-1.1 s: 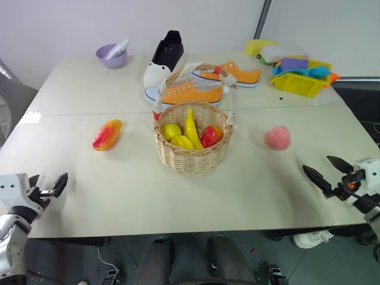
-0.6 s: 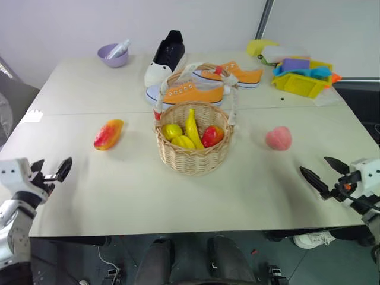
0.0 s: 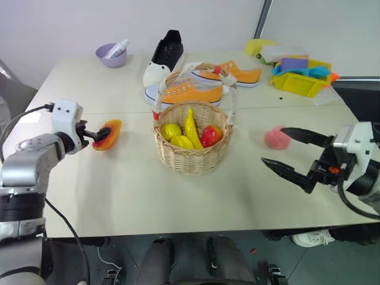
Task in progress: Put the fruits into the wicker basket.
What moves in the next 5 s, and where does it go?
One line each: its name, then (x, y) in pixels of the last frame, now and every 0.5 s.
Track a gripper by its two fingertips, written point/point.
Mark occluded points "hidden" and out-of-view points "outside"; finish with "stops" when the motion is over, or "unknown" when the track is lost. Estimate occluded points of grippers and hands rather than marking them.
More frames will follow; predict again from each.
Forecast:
red-yellow mango: (107, 135) (106, 133) (132, 127) (182, 133) (206, 133) (208, 136) (210, 138) (210, 138) (210, 137) (211, 138) (246, 122)
pink peach: (277, 138) (277, 138) (277, 138) (277, 138) (277, 137) (275, 134) (273, 132) (206, 126) (192, 126) (194, 127) (230, 110)
wicker fruit basket: (194, 128) (194, 128) (194, 128) (194, 128) (194, 128) (194, 128) (194, 128) (194, 128) (194, 128) (194, 128) (232, 108)
left gripper: (95, 126)/(110, 129) (101, 129)/(118, 136) (129, 119)/(142, 132) (177, 115)/(188, 137) (193, 113)/(205, 137) (180, 123)/(191, 148) (167, 132)/(178, 159) (148, 124)/(161, 149) (147, 122)/(162, 145) (151, 122)/(167, 144) (153, 123)/(169, 144)
right gripper: (261, 158)/(280, 129) (221, 173)/(234, 138) (226, 164)/(242, 132) (240, 152)/(259, 130) (251, 143)/(272, 128) (258, 139)/(277, 126) (265, 135)/(281, 123) (203, 134)/(218, 113) (204, 141)/(224, 117) (216, 115)/(237, 104) (267, 96)/(277, 95)

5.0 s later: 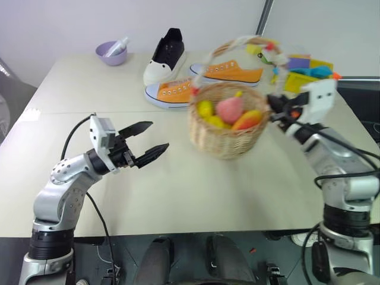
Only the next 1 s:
red-yellow mango: (246, 122) (293, 123) (299, 123)
pink peach: (230, 110) (285, 108) (293, 107)
wicker fruit basket: (232, 108) (283, 106) (291, 104)
left gripper: (153, 123)/(169, 144) (164, 123)/(180, 143) (127, 140)/(147, 152)
right gripper: (267, 96)/(277, 95) (307, 99)/(320, 99) (297, 139)/(317, 132)

